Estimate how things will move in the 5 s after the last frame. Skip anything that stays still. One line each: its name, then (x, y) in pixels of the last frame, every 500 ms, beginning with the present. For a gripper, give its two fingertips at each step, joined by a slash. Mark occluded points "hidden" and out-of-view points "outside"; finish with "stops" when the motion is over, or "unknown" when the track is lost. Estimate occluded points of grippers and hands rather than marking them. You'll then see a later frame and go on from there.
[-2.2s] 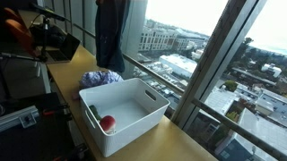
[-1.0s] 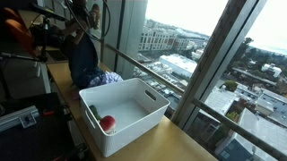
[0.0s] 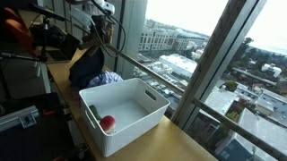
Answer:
dark blue garment: (87, 69) (88, 74) (87, 76) stops
brown plush animal: (98, 39) (108, 53) (106, 63) (108, 69) (110, 74) (112, 76) (113, 77) (113, 77) (113, 77) hidden hidden
gripper: (100, 43)/(100, 43) (110, 57)/(110, 57) (107, 68)/(107, 68) (108, 77)/(107, 77) (117, 73)/(113, 69) (128, 59)/(120, 52) (129, 61)/(121, 54) (136, 86)/(128, 78) (127, 102)/(121, 92) (118, 113)/(113, 102) (113, 126)/(109, 113)

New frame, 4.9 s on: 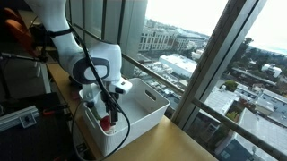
red radish plush toy: (104, 121) (105, 122) (112, 117) (122, 97) (127, 59) (110, 50) (93, 57) (87, 66) (77, 78) (70, 88) (68, 91)
gripper: (113, 124)/(109, 112) (116, 127)/(113, 119) (120, 122)/(119, 120) (130, 96)/(130, 95) (137, 55)/(136, 55) (117, 44)/(117, 43) (102, 54)/(101, 54) (95, 66)/(94, 66) (91, 70)/(89, 67) (98, 68)/(93, 62) (111, 69)/(105, 61)

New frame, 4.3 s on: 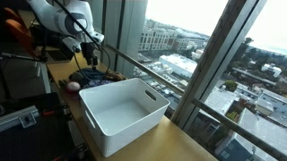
dark blue garment: (87, 77) (87, 77) (87, 77) (87, 77) (87, 77) (87, 77) (87, 78) (87, 78) (87, 75) (83, 65) (81, 60)
red radish plush toy: (71, 87) (69, 89) (67, 92) stops
gripper: (94, 69)/(90, 65) (103, 68)/(98, 62) (114, 65)/(108, 57) (107, 52)/(99, 45) (101, 62)/(94, 54) (92, 68)/(84, 61) (92, 80)/(84, 74) (91, 82)/(88, 79) (85, 66)/(84, 66) (77, 48)/(76, 48) (72, 40)/(72, 39)

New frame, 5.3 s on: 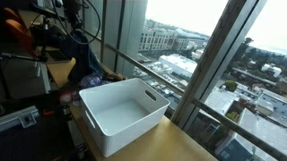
dark blue garment: (81, 57) (101, 48) (120, 39) (137, 34) (153, 34) (173, 43) (165, 50) (145, 55) (128, 71) (121, 87) (126, 98)
gripper: (77, 34)/(76, 33) (102, 13)/(101, 12) outside outside outside outside outside outside (130, 23)/(130, 22) (120, 48)/(120, 47) (133, 71)/(133, 69)

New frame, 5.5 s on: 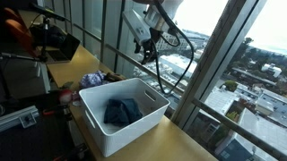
gripper: (142, 65)/(136, 54) (143, 56)/(133, 44) (133, 59)/(123, 49) (120, 61)/(110, 54) (111, 64)/(100, 57) (107, 67)/(96, 61) (105, 70)/(93, 65) (111, 73)/(99, 68) (119, 74)/(108, 69) (120, 77)/(109, 72) (121, 81)/(111, 76)

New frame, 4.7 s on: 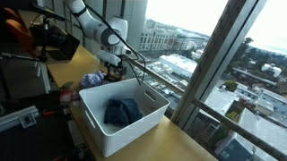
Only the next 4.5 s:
brown plush animal: (114, 78) (115, 79) (117, 79) (120, 79) (125, 71) (136, 57) (137, 69) (132, 89) (130, 101) (128, 113)
gripper: (120, 79)/(110, 74) (122, 82)/(111, 77) (123, 83)/(118, 80) (123, 82)/(123, 81) (127, 72)/(126, 72) (140, 51)/(139, 51) (143, 67)/(142, 66) (131, 90)/(128, 86) (130, 75)/(120, 67) (111, 62)/(99, 56)

